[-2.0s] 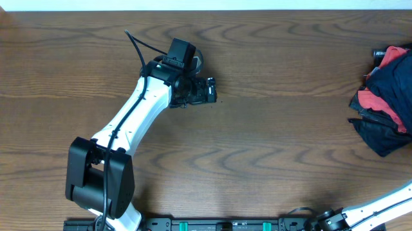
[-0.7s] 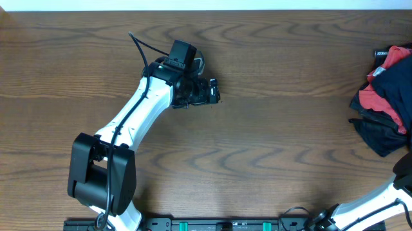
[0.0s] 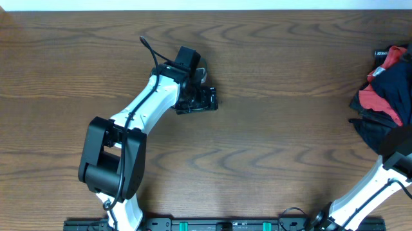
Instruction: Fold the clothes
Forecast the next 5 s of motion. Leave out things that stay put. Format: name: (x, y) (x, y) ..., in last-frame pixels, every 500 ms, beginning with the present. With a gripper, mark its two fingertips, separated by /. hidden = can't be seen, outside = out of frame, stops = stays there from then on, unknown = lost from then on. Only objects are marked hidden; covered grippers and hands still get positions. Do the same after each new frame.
robot's left gripper: (195, 109)/(217, 107) (175, 96)/(204, 95) (113, 91)/(151, 84) (86, 104)/(128, 94) (68, 114)/(112, 100) (57, 131)/(103, 116) (57, 131)/(104, 116) (57, 131)/(104, 116) (57, 131)/(104, 116) (57, 129)/(103, 114) (20, 97)/(65, 72)
robot's right gripper: (405, 55)/(405, 55) (379, 43)/(380, 44) (345, 32)/(364, 31) (325, 53)/(351, 47) (339, 79)/(396, 68) (339, 93)/(396, 80) stops

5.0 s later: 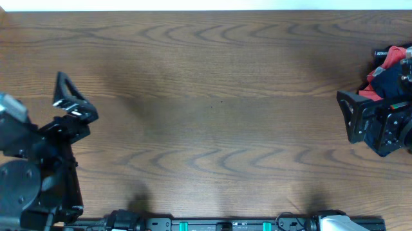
robot's left gripper: (20, 97)/(65, 72) (49, 117)/(85, 97) (64, 137)/(92, 116) (74, 142)/(99, 123) (81, 144)/(105, 125) (88, 146)/(112, 127) (105, 138)/(137, 131) (111, 136)/(144, 134) stops

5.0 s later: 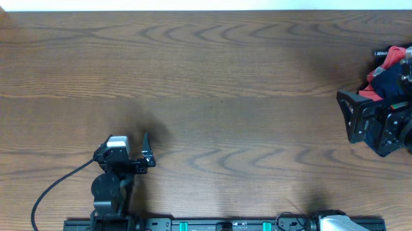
robot's right gripper: (338, 92)/(395, 78) (338, 92)/(395, 79) (338, 92)/(395, 78) (338, 92)/(395, 78) (338, 92)/(395, 78) (345, 83)/(406, 67) (342, 110)/(405, 93) (290, 123)/(330, 104) (278, 138)/(312, 119) (274, 142)/(307, 123) (272, 144)/(303, 126)

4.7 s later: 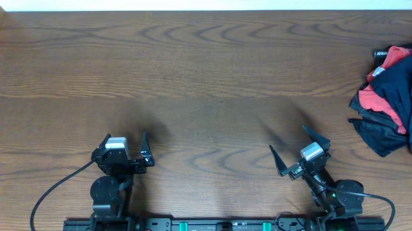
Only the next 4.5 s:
robot's right gripper: (271, 144)/(302, 126) (275, 142)/(306, 125) (297, 129)/(332, 126) (303, 127)/(338, 128) stops

